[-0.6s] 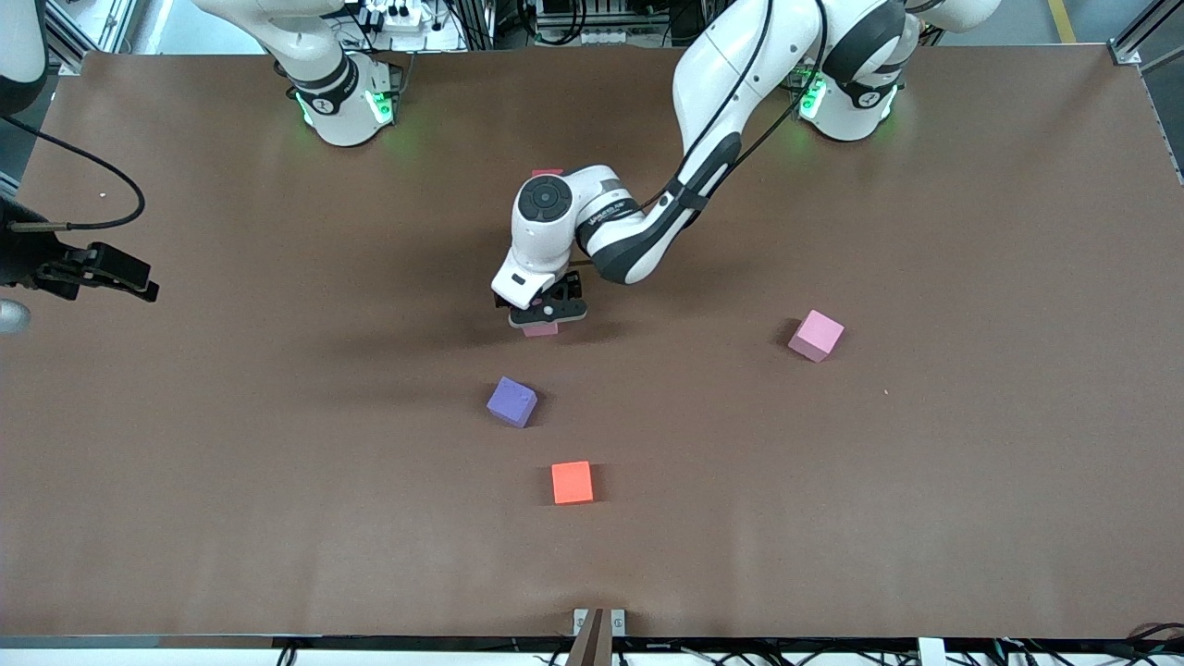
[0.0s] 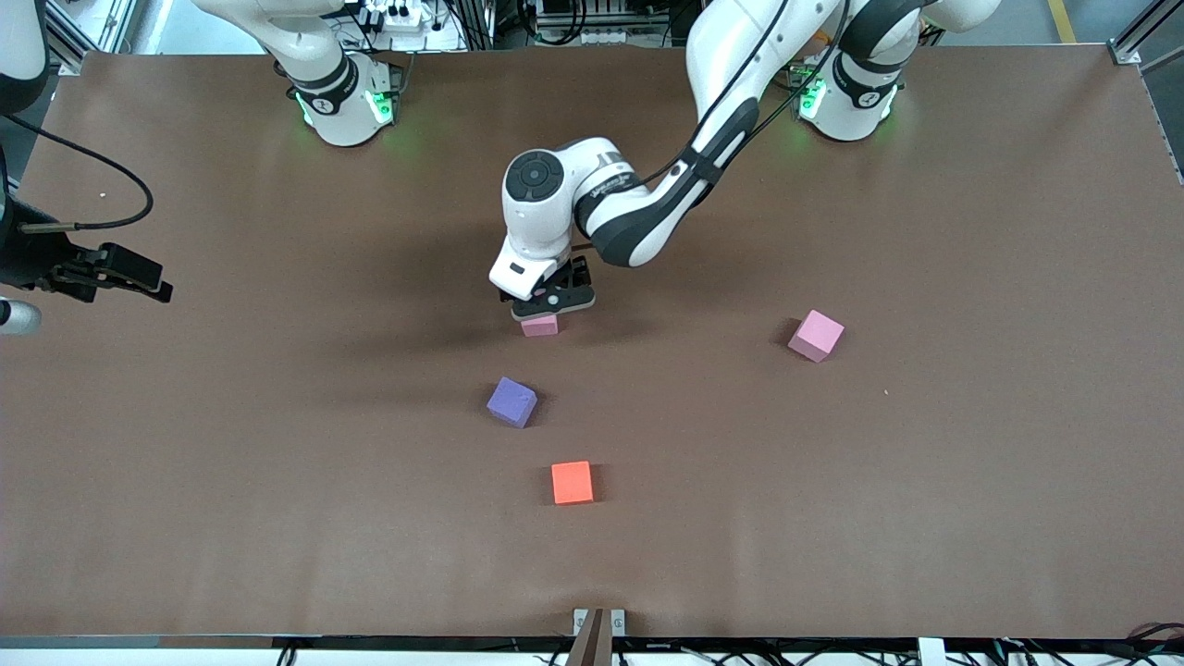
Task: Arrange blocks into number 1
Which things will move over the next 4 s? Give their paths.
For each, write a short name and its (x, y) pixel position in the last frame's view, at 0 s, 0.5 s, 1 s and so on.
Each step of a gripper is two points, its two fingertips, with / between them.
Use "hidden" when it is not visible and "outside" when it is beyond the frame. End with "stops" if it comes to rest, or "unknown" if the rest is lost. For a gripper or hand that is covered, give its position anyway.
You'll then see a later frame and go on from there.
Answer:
robot's left gripper: (518, 304)/(567, 294) (626, 364)/(677, 336) (779, 424)/(825, 383) (838, 376)/(884, 335) (862, 302)/(916, 270) (913, 260)/(984, 245) (973, 202)/(1057, 197) (984, 170)/(1072, 168) (984, 169)/(1072, 166)
robot's right gripper: (99, 296)/(168, 296) (107, 297)/(176, 297) (109, 297)/(178, 297) (114, 295)/(183, 296) (107, 292)/(177, 293) (106, 292)/(176, 293) (102, 292)/(172, 293) (77, 290)/(147, 293) (70, 288)/(142, 290)

